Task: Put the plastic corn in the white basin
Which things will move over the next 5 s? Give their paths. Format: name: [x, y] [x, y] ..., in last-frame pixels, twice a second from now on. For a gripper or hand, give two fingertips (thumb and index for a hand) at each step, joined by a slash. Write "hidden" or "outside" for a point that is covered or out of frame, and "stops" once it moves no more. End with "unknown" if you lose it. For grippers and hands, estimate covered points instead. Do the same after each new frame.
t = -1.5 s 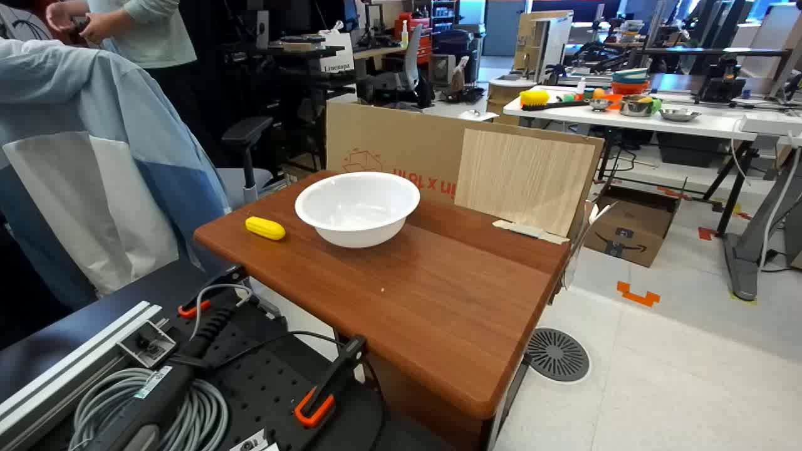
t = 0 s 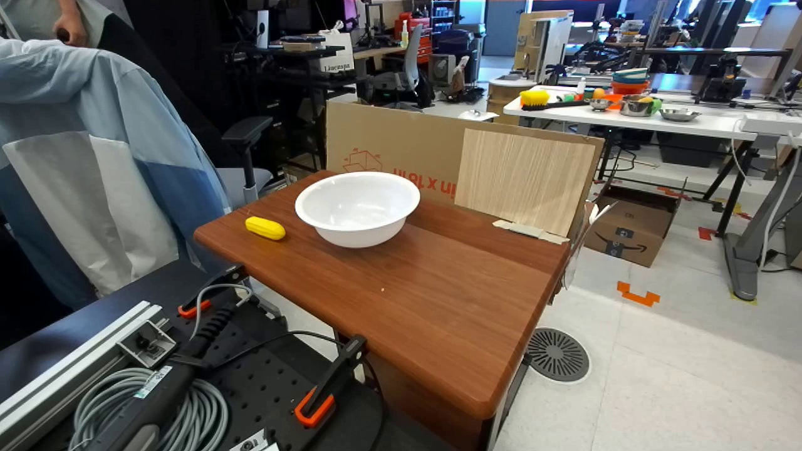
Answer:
human hand on the right: [74, 38]/[61, 38] [74, 39]/[63, 39] [75, 34]/[80, 46] [68, 18]/[65, 28] [66, 7]/[61, 16] [66, 6]/[61, 16] [65, 8]/[59, 16] [65, 8]/[59, 17] [66, 9]/[61, 18] outside outside
gripper: outside outside outside [222, 13]/outside [222, 21]/outside [255, 53]/[186, 41] [274, 112]/[215, 104] [275, 157]/[219, 152] [266, 170]/[210, 166] [283, 179]/[236, 189] [280, 233]/[231, 247]

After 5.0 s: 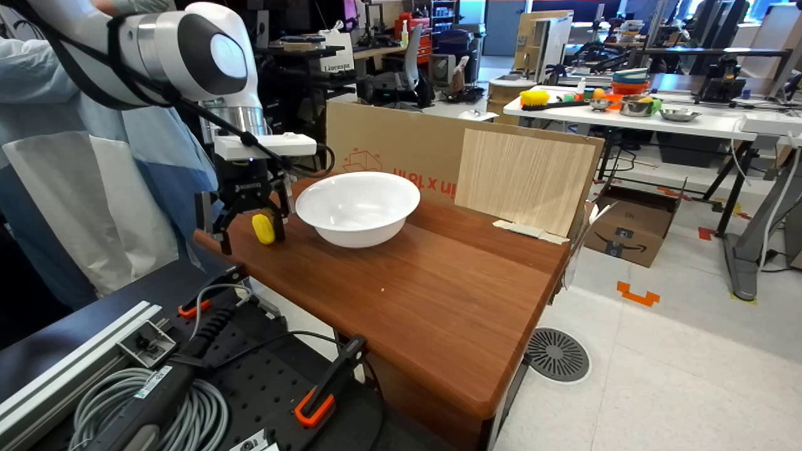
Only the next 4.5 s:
yellow plastic corn: [263, 228] [263, 228] [263, 228] [262, 228] [260, 227] [223, 205] [292, 140] [347, 156] [352, 184] [346, 221]
gripper: [280, 233]/[231, 247] [279, 241]/[231, 255] [279, 226]/[234, 240] [283, 227]/[252, 236] [272, 229]/[257, 233] [232, 215]/[213, 219] [299, 147]/[278, 146] [363, 165]/[345, 159] [354, 197]/[339, 190] [368, 181]/[337, 165]

